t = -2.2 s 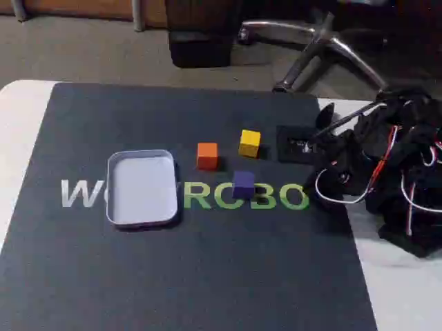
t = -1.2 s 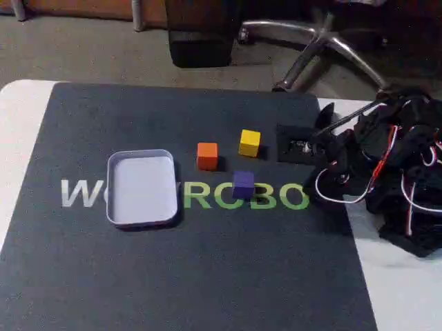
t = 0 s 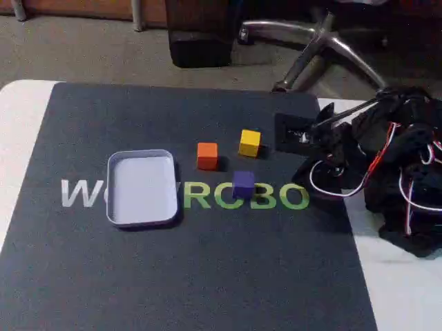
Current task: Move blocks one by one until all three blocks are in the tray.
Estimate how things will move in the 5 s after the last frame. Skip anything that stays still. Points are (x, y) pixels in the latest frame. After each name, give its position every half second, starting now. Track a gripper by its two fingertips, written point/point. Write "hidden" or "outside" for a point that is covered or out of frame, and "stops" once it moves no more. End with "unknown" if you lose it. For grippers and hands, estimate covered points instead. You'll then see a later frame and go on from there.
gripper: (294, 184)/(294, 184) (289, 178)/(289, 178) (283, 164)/(283, 165) (298, 137)/(298, 138) (267, 134)/(267, 134) (262, 144)/(260, 159) (256, 154)/(257, 186) (246, 164)/(248, 197) (240, 180)/(244, 214) (223, 179)/(223, 212) (230, 172)/(231, 203)

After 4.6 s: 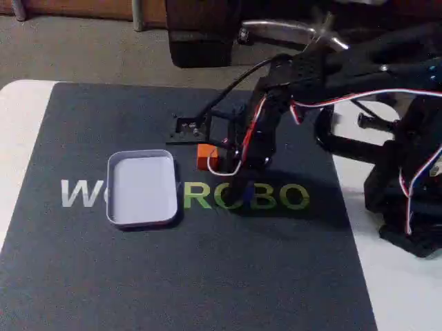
purple cube: (244, 189) (242, 192) (241, 188) (241, 183) (241, 176) (213, 172) (192, 179) (172, 185) (151, 191) stops
gripper: (225, 175)/(225, 207) (230, 171)/(231, 201) (229, 171)/(231, 196) (234, 174)/(236, 198) (232, 175)/(233, 190) (204, 171)/(203, 186) (159, 174)/(152, 187) (152, 179)/(145, 191) (153, 178)/(137, 207) (166, 135)/(143, 163) (213, 118)/(195, 146)

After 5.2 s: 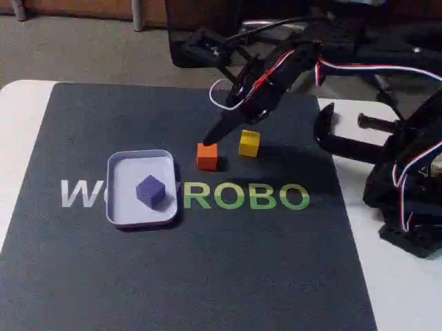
orange cube: (207, 157) (207, 157) (207, 157) (207, 157) (207, 157) (207, 158) (205, 156) (183, 152) (155, 147) (149, 153) (149, 162)
gripper: (220, 118)/(203, 147) (215, 130)/(202, 162) (211, 136)/(201, 164) (211, 142)/(203, 169) (208, 149)/(203, 174) (203, 153)/(198, 177) (201, 153)/(198, 166) (180, 155)/(175, 167) (148, 143)/(139, 152) (152, 146)/(142, 155) (153, 145)/(130, 173)

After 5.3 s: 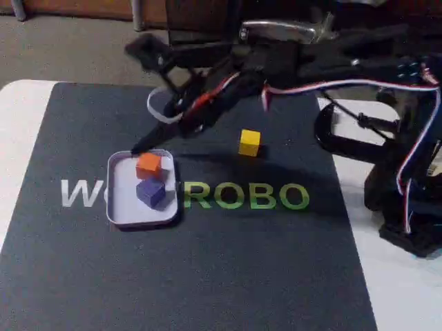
yellow cube: (249, 143) (249, 143) (249, 143) (249, 143) (249, 143) (249, 143) (249, 143) (249, 143) (249, 142) (244, 140) (226, 144)
gripper: (156, 126)/(130, 154) (202, 103)/(185, 131) (247, 90)/(236, 122) (258, 101)/(256, 135) (257, 111)/(257, 144) (252, 122)/(254, 154) (249, 129)/(252, 160) (247, 136)/(249, 164) (244, 136)/(245, 156) (238, 138)/(239, 153) (223, 135)/(221, 149)

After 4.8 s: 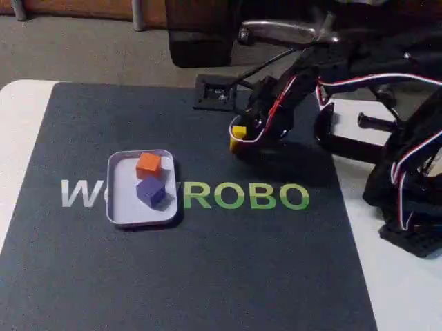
yellow cube: (240, 139) (207, 151) (174, 163) (147, 177) (130, 195) (127, 204) (135, 203) stops
gripper: (234, 137)/(234, 151) (201, 143)/(197, 156) (167, 159)/(160, 172) (138, 171)/(130, 183) (134, 169)/(125, 182) (135, 168)/(115, 201) (145, 150)/(128, 176) (169, 121)/(156, 144) (223, 123)/(218, 151) (245, 146)/(245, 147) (271, 181)/(272, 182)

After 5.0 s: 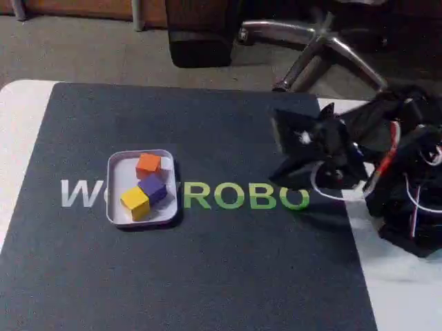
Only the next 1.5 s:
gripper: (271, 181)/(272, 182) (296, 205)/(296, 205) (304, 208)/(305, 209) (305, 208)/(305, 209)

